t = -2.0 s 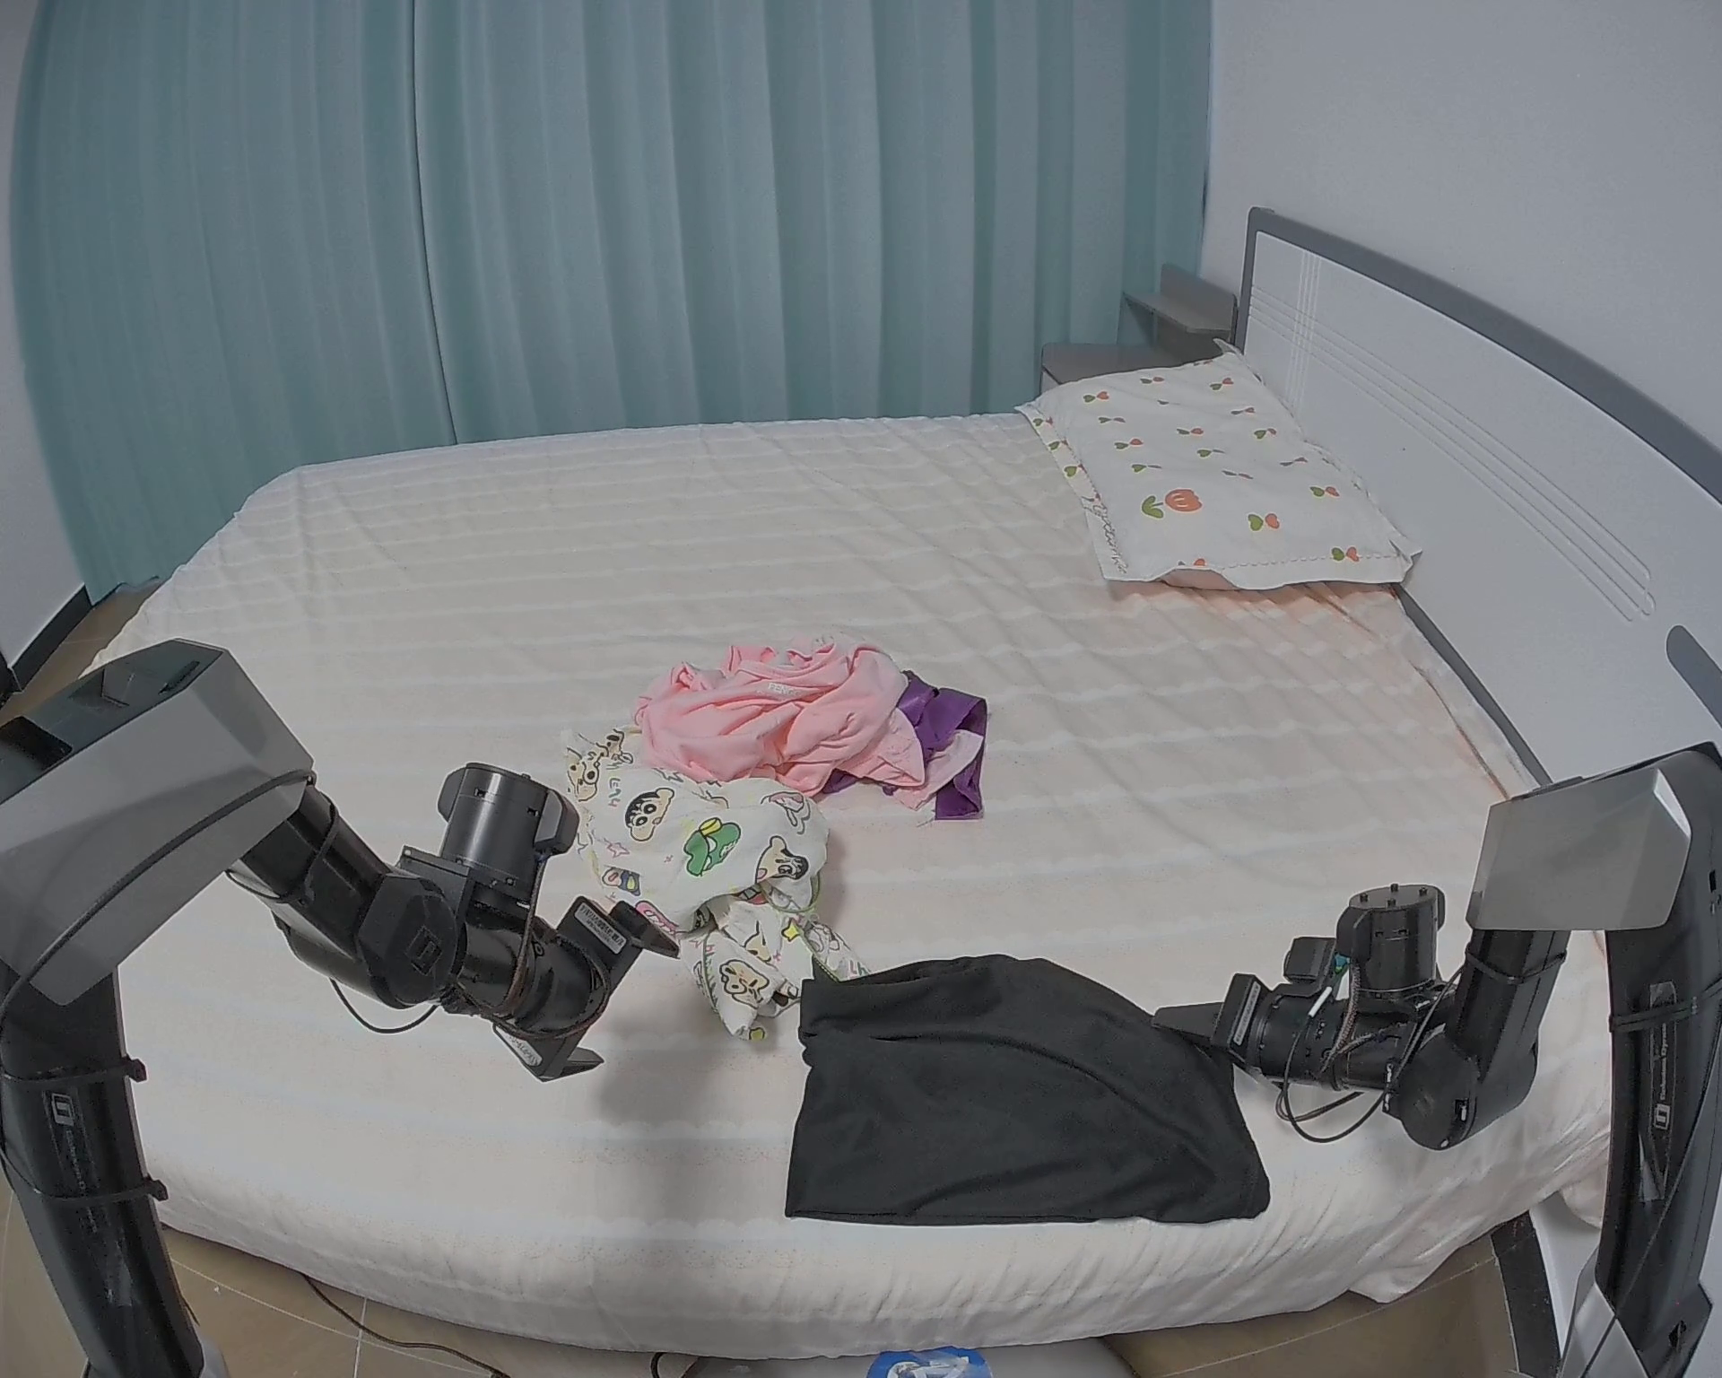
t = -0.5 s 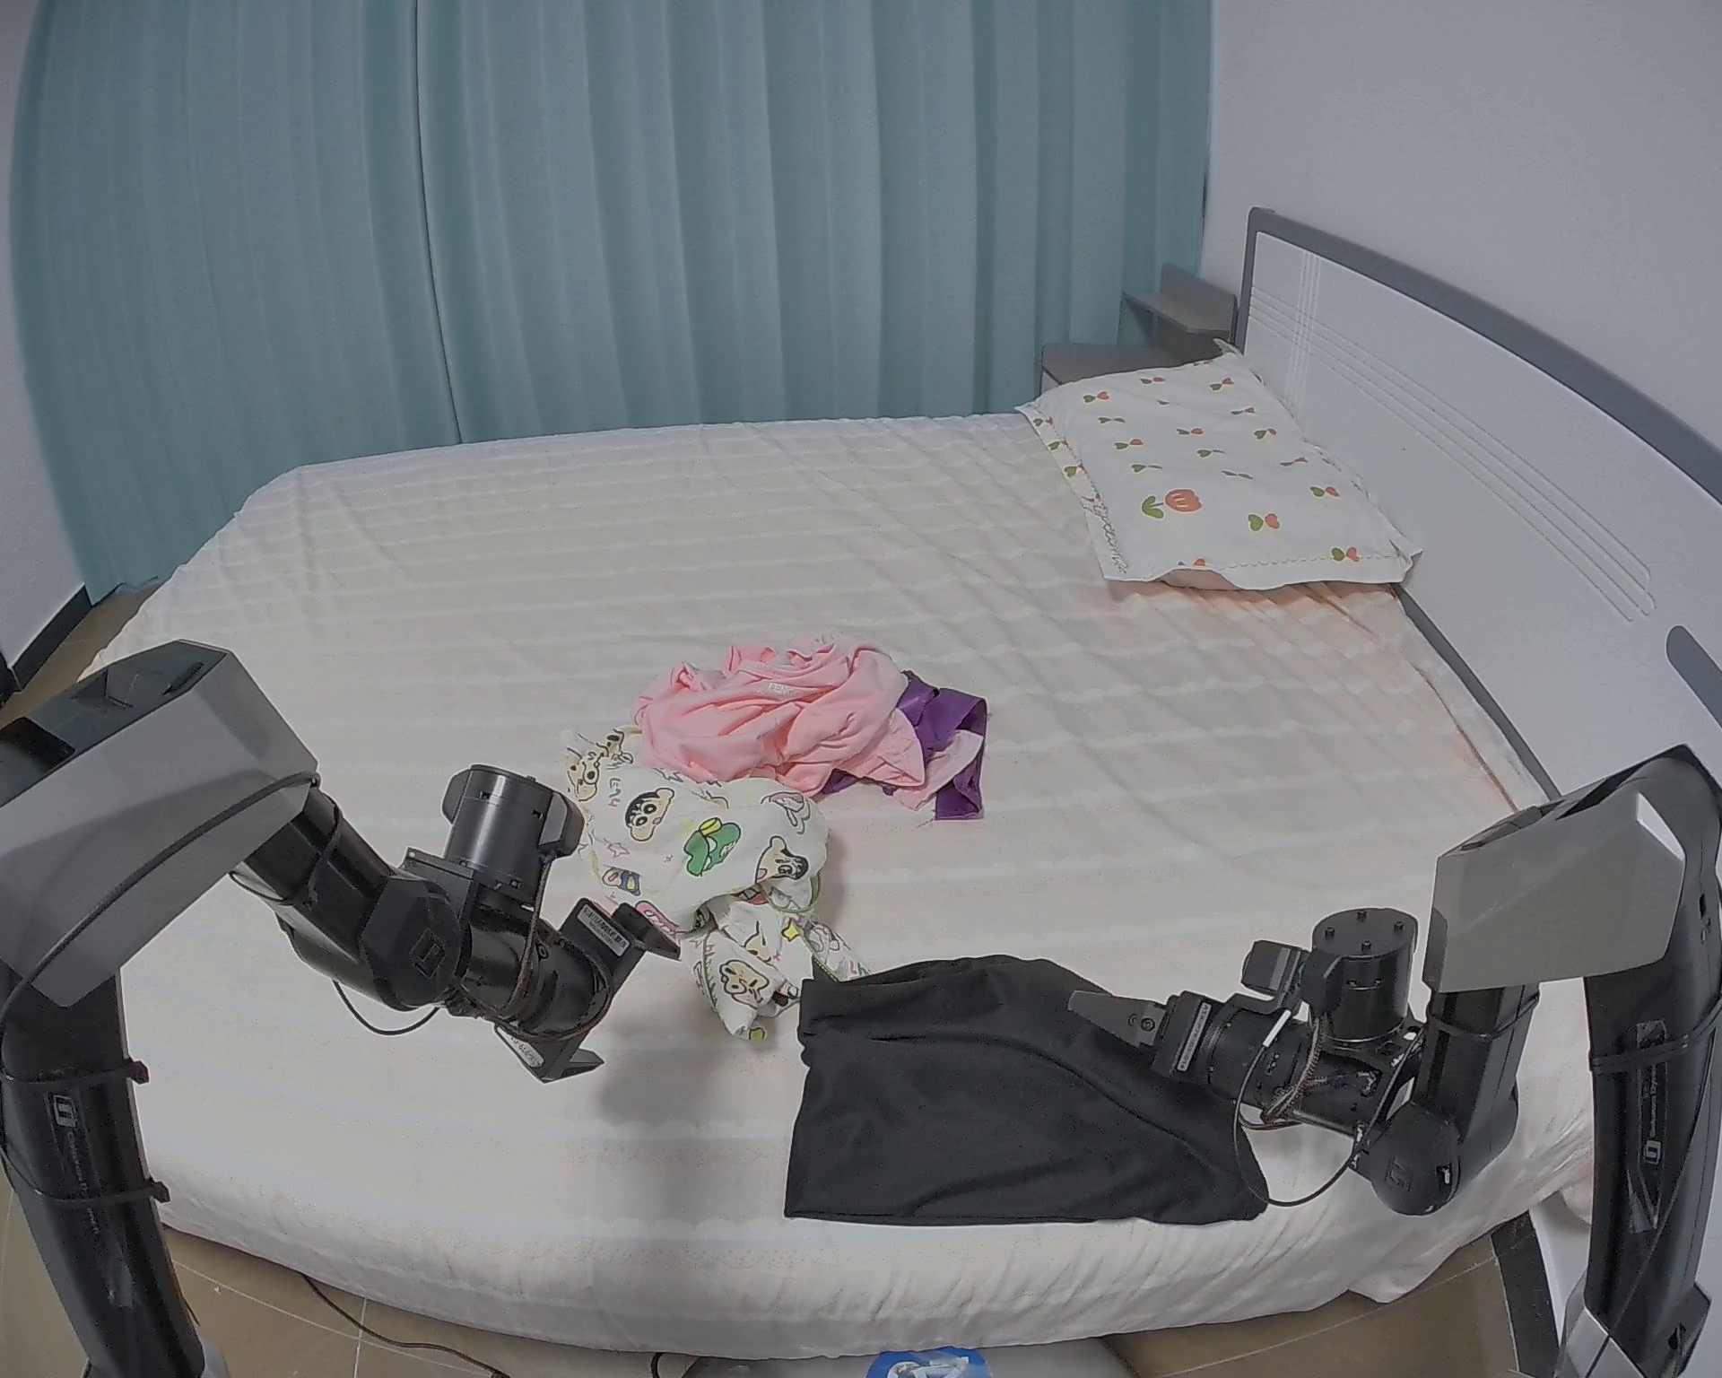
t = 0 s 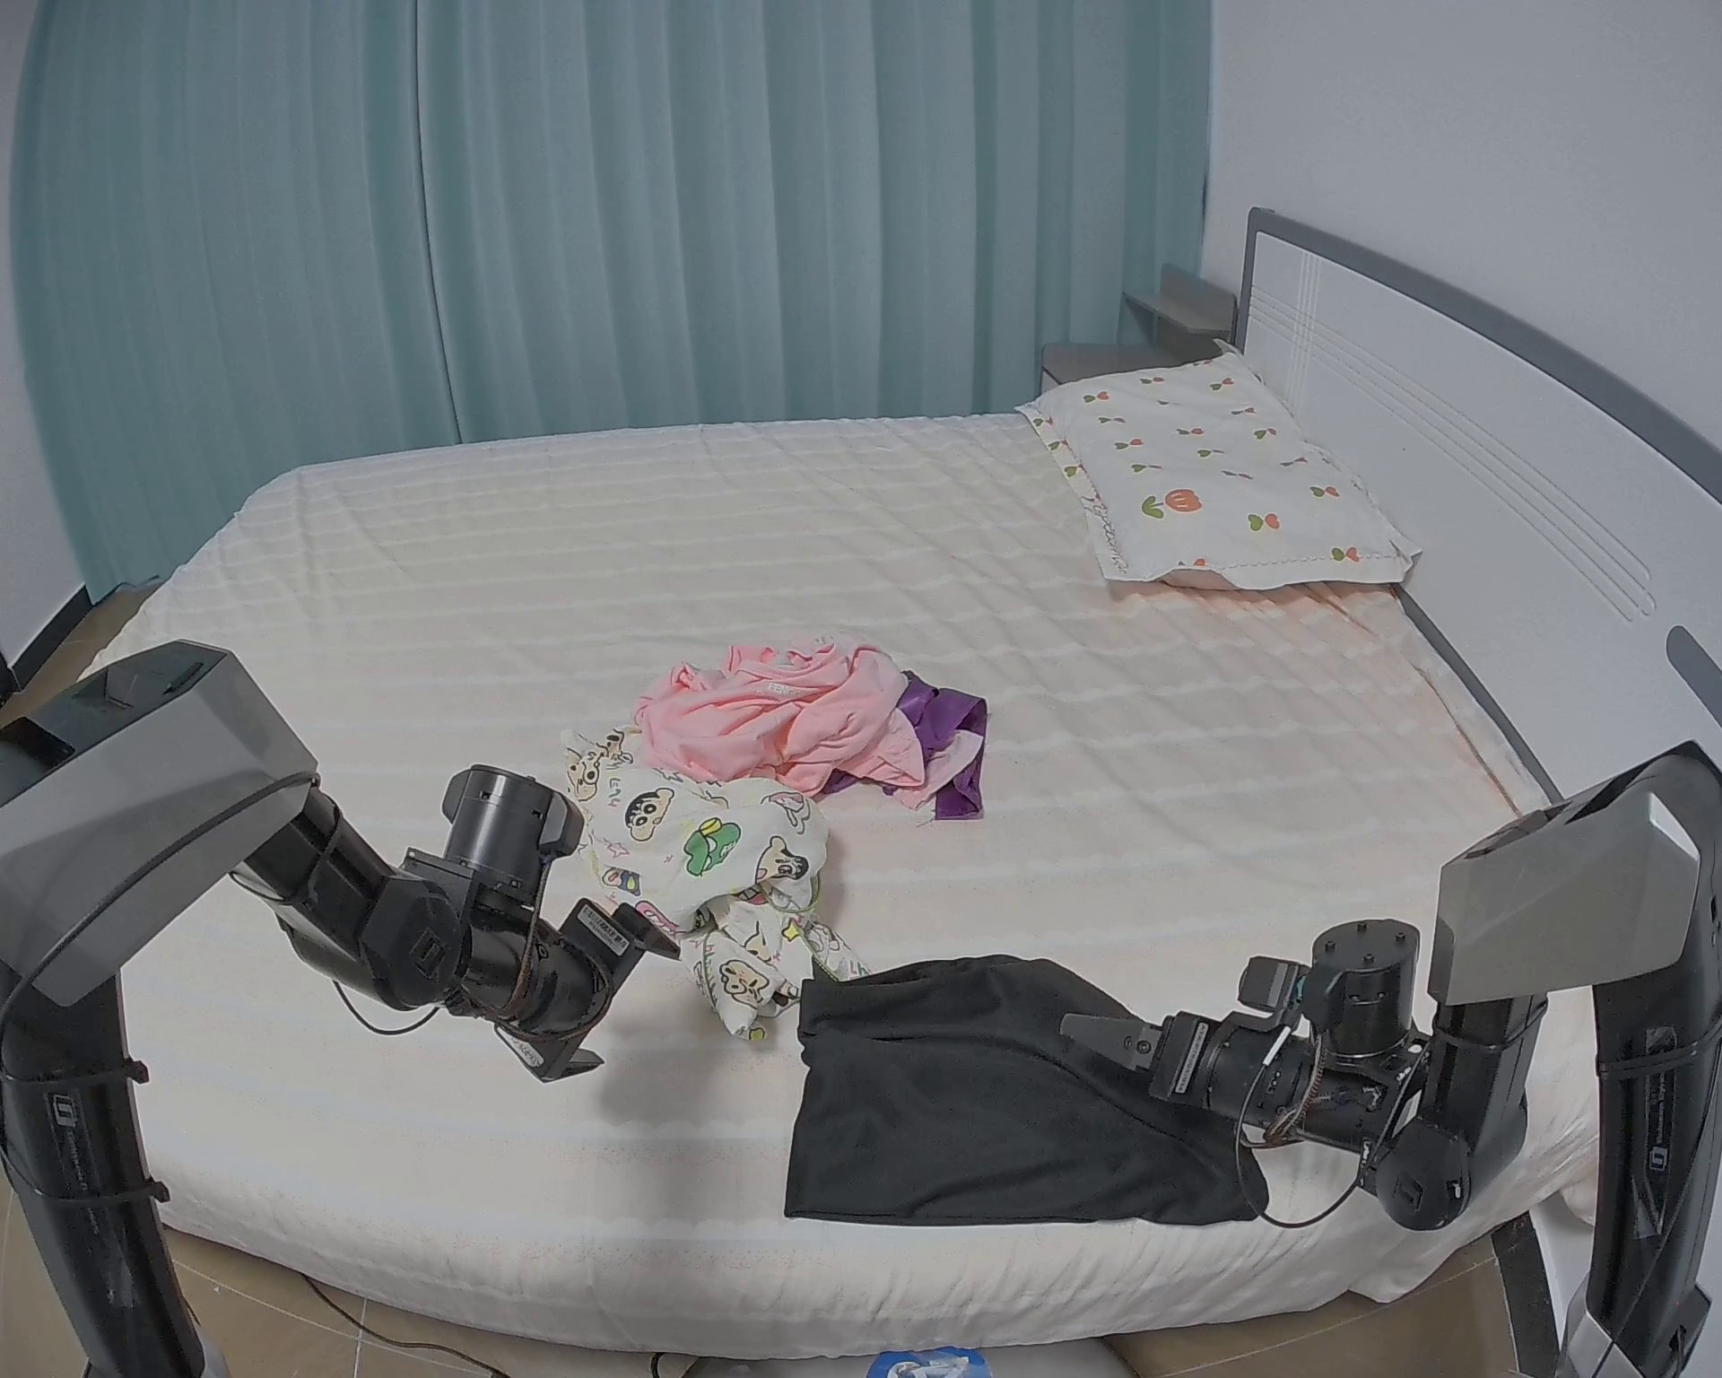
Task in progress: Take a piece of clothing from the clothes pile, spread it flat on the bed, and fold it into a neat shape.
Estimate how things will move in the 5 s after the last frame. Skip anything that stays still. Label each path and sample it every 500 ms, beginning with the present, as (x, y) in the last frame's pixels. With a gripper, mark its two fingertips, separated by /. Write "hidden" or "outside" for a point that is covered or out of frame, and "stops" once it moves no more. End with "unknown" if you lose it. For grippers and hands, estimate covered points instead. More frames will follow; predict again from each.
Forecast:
robot's right gripper: (1065, 1022)/(1144, 1043) (1033, 1077)/(1116, 1089) (1122, 969)/(1195, 996) (1152, 1019)/(1226, 1042) (1163, 1023)/(1233, 1052) (1183, 1015)/(1187, 1018) (1213, 988)/(1221, 994) (1170, 954)/(1229, 1000) (1201, 968)/(1204, 971) (1218, 960)/(1241, 981) (1192, 970)/(1230, 1002)

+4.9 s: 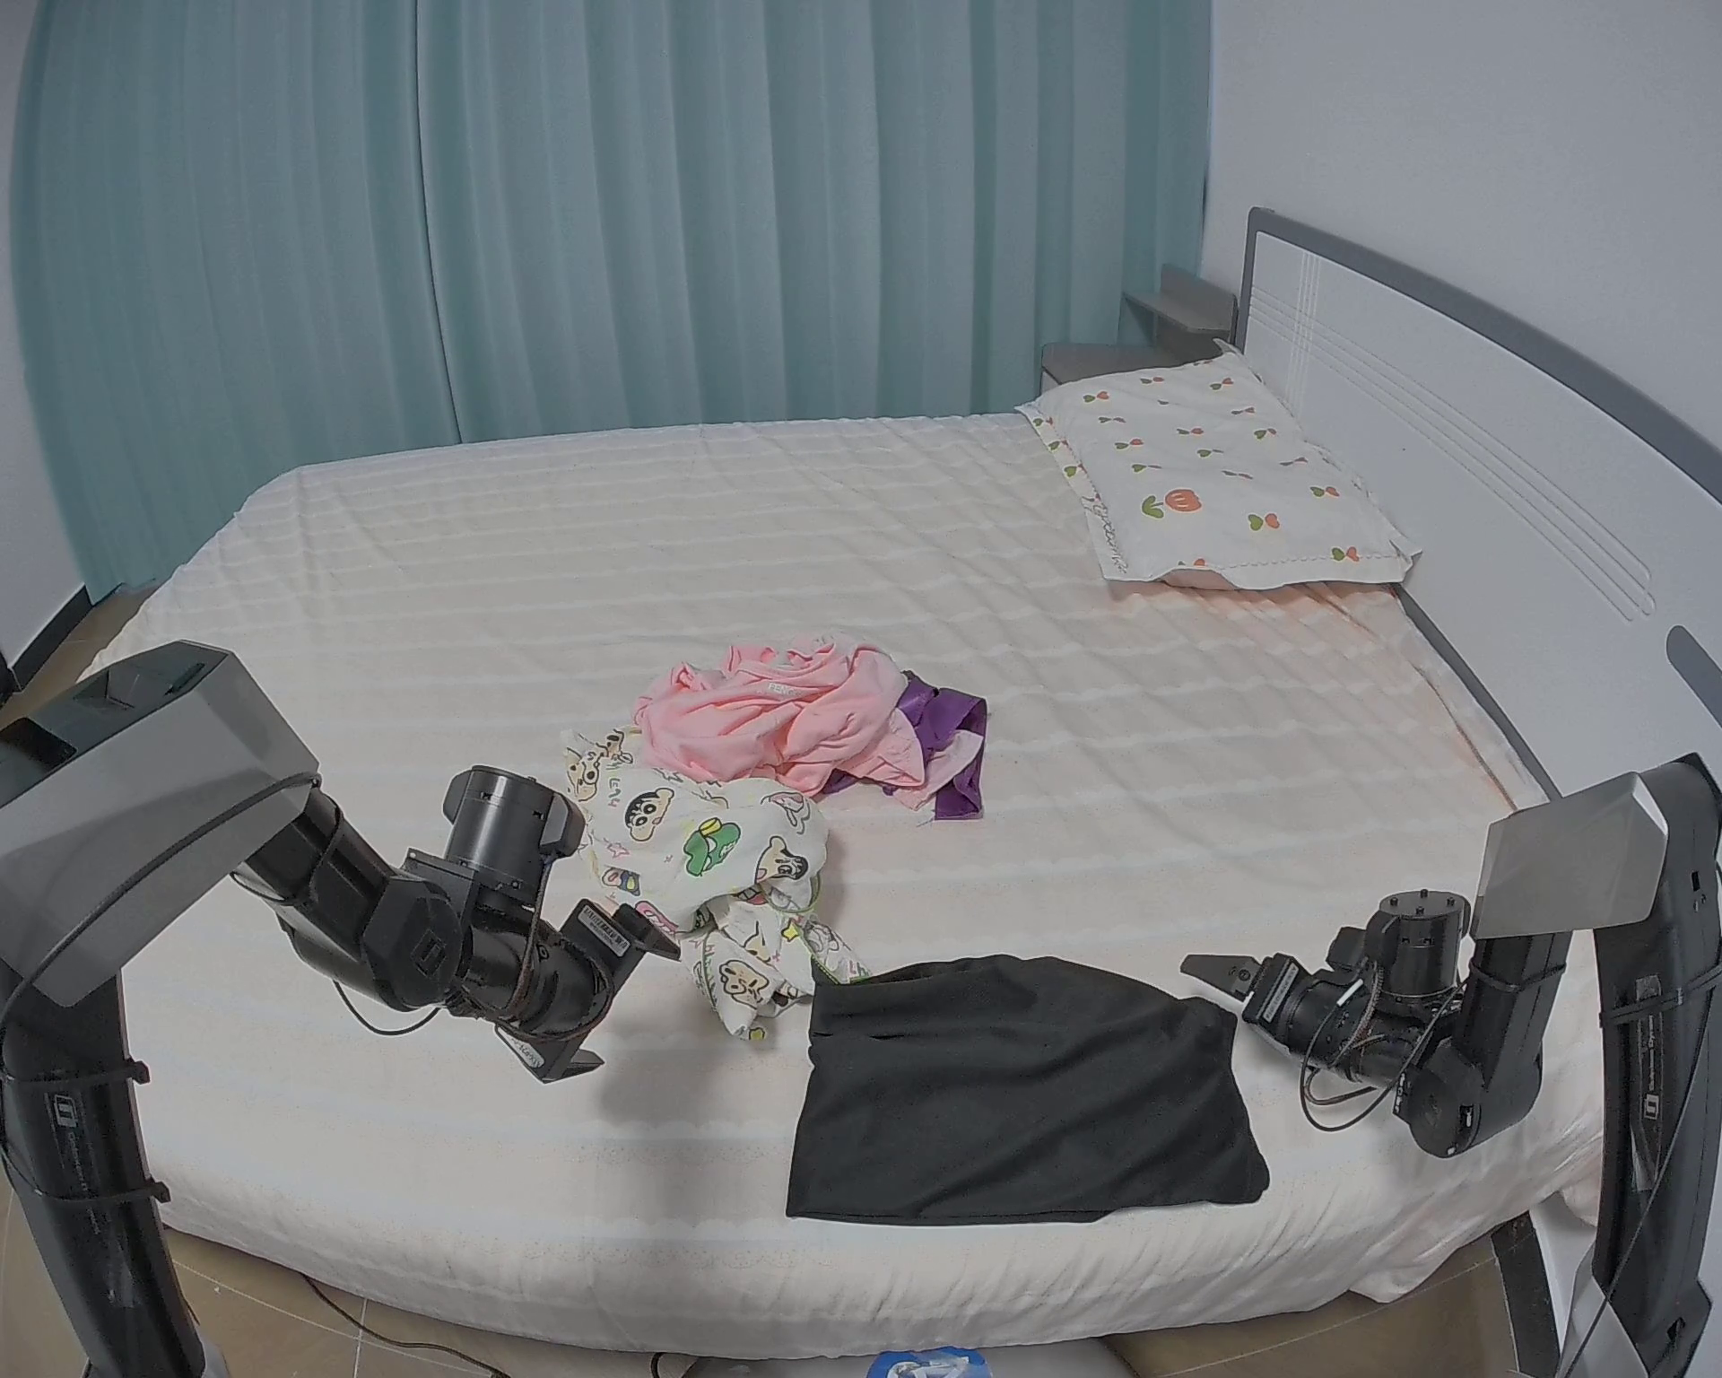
black garment: (1020, 1093) (1024, 1091) (1022, 1092) (1017, 1094) (992, 1100) (955, 1107) (917, 1114) stops
robot's left gripper: (603, 1056)/(676, 953) (603, 1056)/(677, 953) (603, 1056)/(676, 954) (606, 1050)/(680, 948) (662, 1072)/(747, 972) (702, 1074)/(790, 974) (688, 1047)/(792, 977) (722, 997)/(751, 978) (694, 987)/(703, 981) (687, 981)/(695, 975) (684, 975)/(693, 969)
robot's right gripper: (1187, 961)/(1241, 1007) (1233, 968)/(1236, 971) (1231, 954)/(1277, 988) (1215, 945)/(1279, 990) (1200, 948)/(1266, 990) (1197, 950)/(1264, 992) (1198, 948)/(1264, 989) (1198, 948)/(1264, 990) (1198, 978)/(1268, 1012) (1128, 1129)/(1207, 1127) (1132, 1167)/(1157, 1164)

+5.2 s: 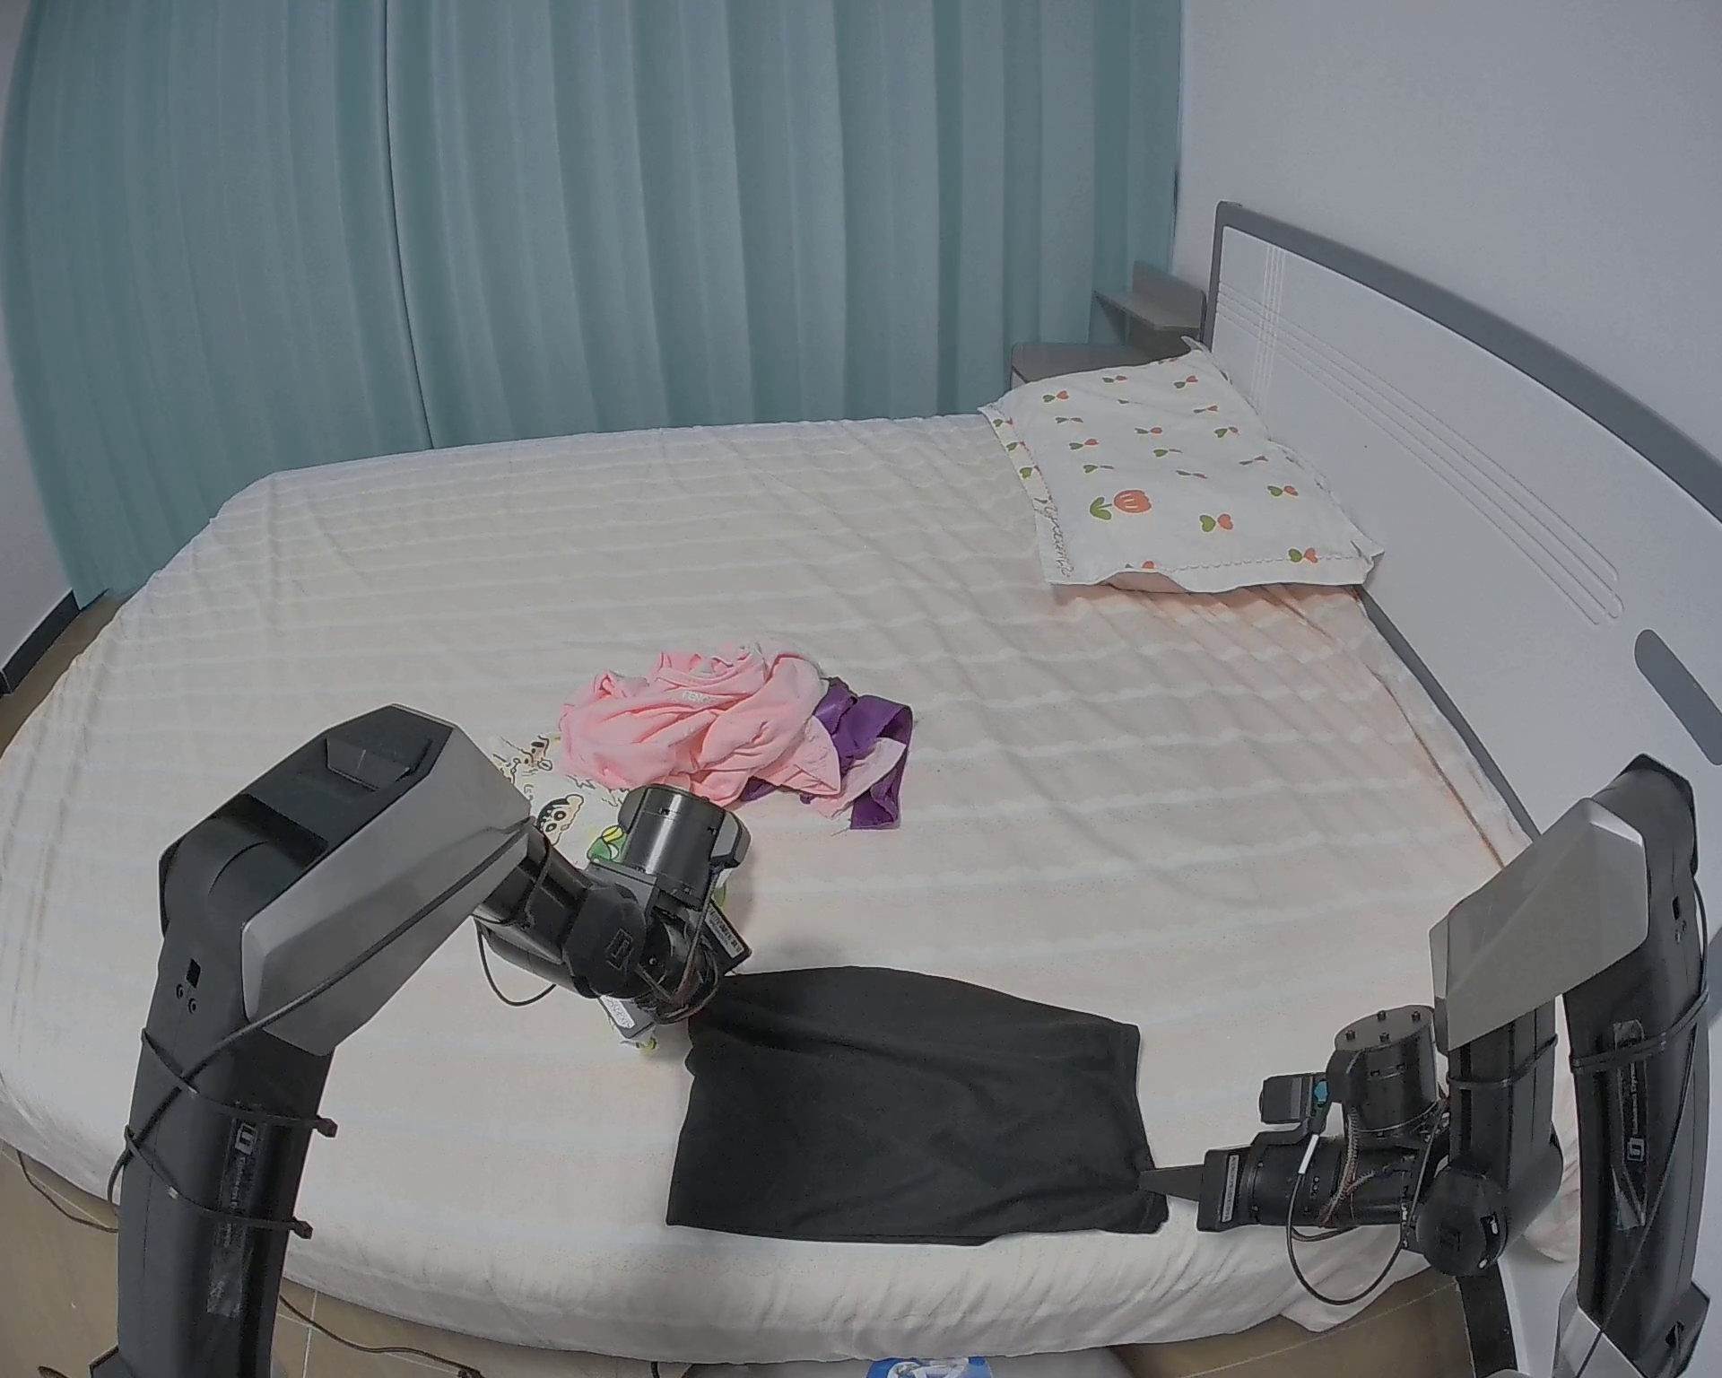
robot's left gripper: (684, 975)/(693, 969) (684, 982)/(693, 977) (696, 967)/(709, 959) (653, 1001)/(751, 937) (617, 954)/(727, 882) (463, 870)/(581, 773) (173, 882)/(259, 773) (42, 985)/(100, 905) outside/(48, 1013) outside/(51, 1120) (7, 1166)/(82, 1147)
robot's right gripper: (1148, 1172)/(1152, 1171) (1165, 1188)/(1169, 1186) (1165, 1189)/(1170, 1187) (1133, 1179)/(1215, 1160) (1196, 1009)/(1275, 1004) (1285, 853)/(1378, 861) (1460, 830)/(1561, 825) (1602, 912)/(1697, 895) (1654, 1012)/outside (1634, 1118)/outside (1670, 1119)/outside

